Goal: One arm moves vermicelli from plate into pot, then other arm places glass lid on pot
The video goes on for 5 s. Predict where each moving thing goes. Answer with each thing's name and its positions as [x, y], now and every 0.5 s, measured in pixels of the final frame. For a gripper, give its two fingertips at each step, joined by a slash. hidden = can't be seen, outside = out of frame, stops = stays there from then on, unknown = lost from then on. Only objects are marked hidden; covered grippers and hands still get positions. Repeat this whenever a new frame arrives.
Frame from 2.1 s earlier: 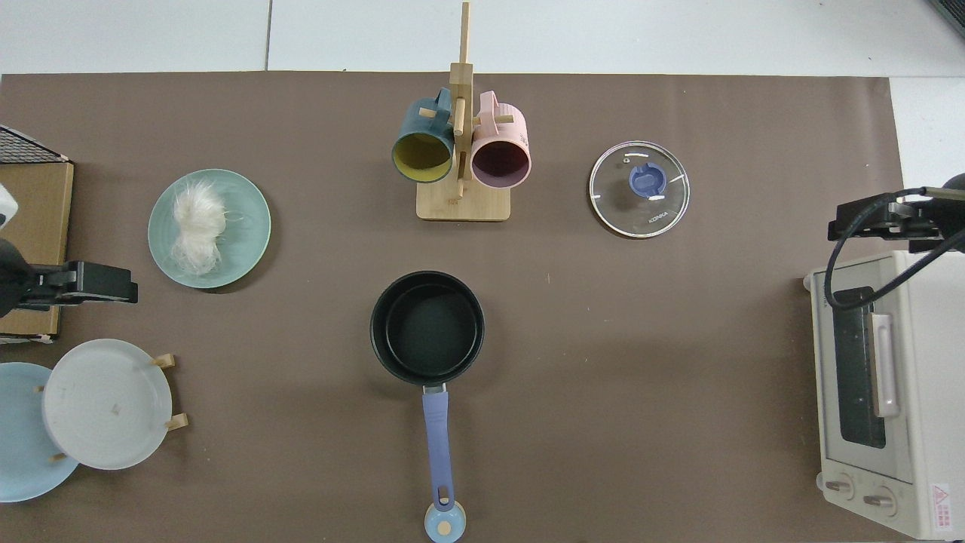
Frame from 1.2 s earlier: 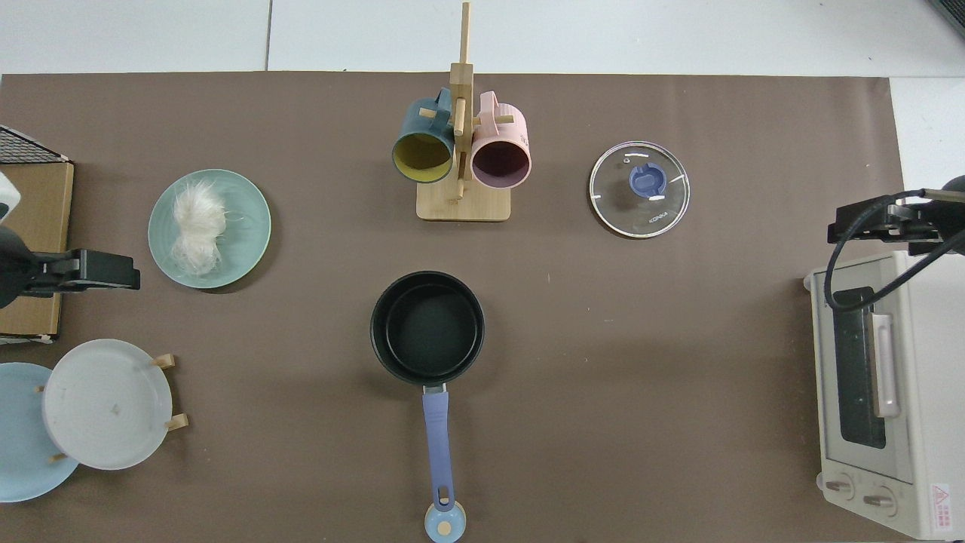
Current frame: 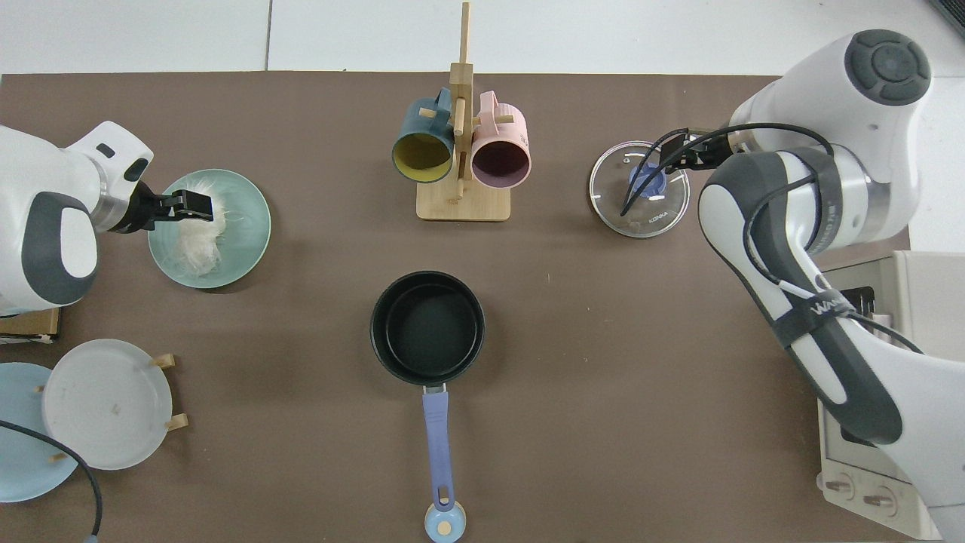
white vermicelli bundle: [198, 228] [198, 228] [201, 230] [196, 226] [196, 277] [253, 329] [326, 325] [384, 332] [420, 339] [437, 342] [435, 338]
glass lid with blue knob: [639, 189] [639, 189] [639, 189] [642, 189] [651, 175] [667, 178] [658, 221] [661, 254] [662, 264] [660, 264] [648, 268]
robot's left gripper: [208, 215]/[154, 224] [220, 214]/[168, 225] [226, 217]/[196, 226] [215, 216]/[190, 224] [231, 275]/[199, 284] [277, 307]/[244, 316] [351, 299]/[323, 309] [403, 303]/[377, 314] [451, 314]/[429, 323] [454, 323]/[434, 330] [456, 313]/[418, 326]
robot's right gripper: [733, 178]/[674, 169] [676, 191]/[626, 180] [671, 197]/[622, 184] [662, 196]/[631, 189] [670, 181]/[648, 176] [688, 185]/[662, 180] [670, 241]/[644, 234] [673, 279]/[648, 272] [675, 282]/[650, 275] [673, 283]/[648, 275] [657, 288]/[632, 279]

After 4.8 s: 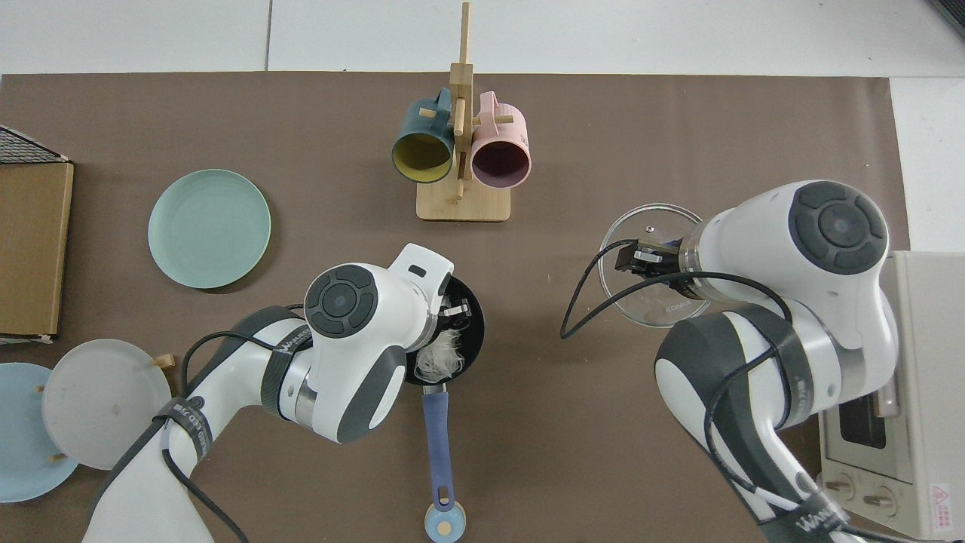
glass lid with blue knob: [659, 265] [629, 274] [585, 289] [518, 305] [465, 306] [441, 308] [432, 313] [428, 319] stops
robot's left gripper: [453, 323]/[429, 332] [442, 286]/[388, 307] [371, 264]/[310, 285] [227, 245]/[158, 260] [210, 248]/[140, 256] [199, 242]/[126, 250] [198, 241]/[125, 249] [191, 244]/[117, 253] [166, 246]/[91, 257] stops
robot's right gripper: [662, 286]/[637, 278] [641, 293]/[616, 284] [598, 308]/[574, 296] [525, 324]/[504, 308] [467, 327]/[448, 310] [431, 327]/[414, 309] [426, 335]/[410, 316] [421, 341]/[407, 322] [424, 341]/[410, 321] [422, 342]/[409, 322] [426, 344]/[408, 314]

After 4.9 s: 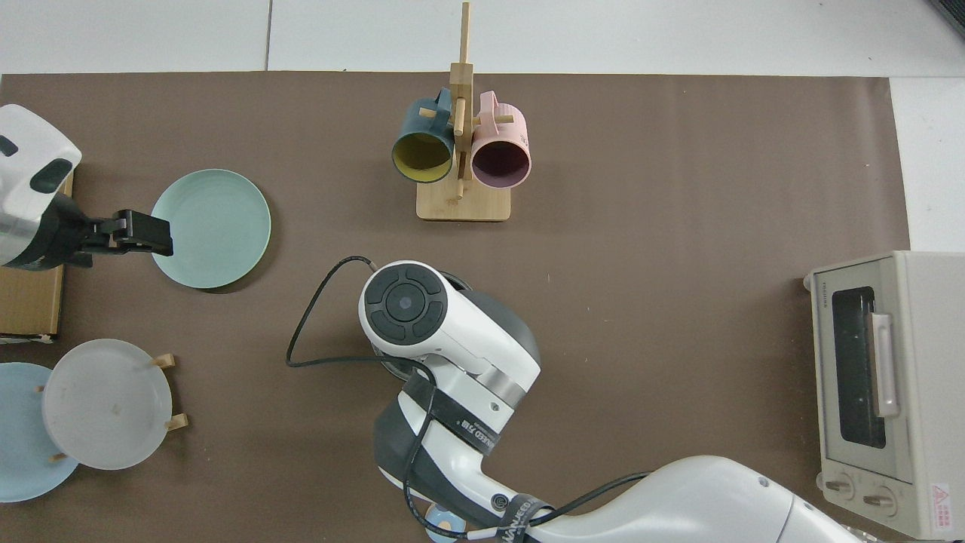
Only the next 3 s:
robot's right gripper: [423, 342]/[409, 318] [427, 345]/[397, 293] [430, 336]/[398, 280] [501, 303]/[450, 256] [680, 231]/[613, 199] [859, 213]/[783, 210] [957, 226]/[870, 231]

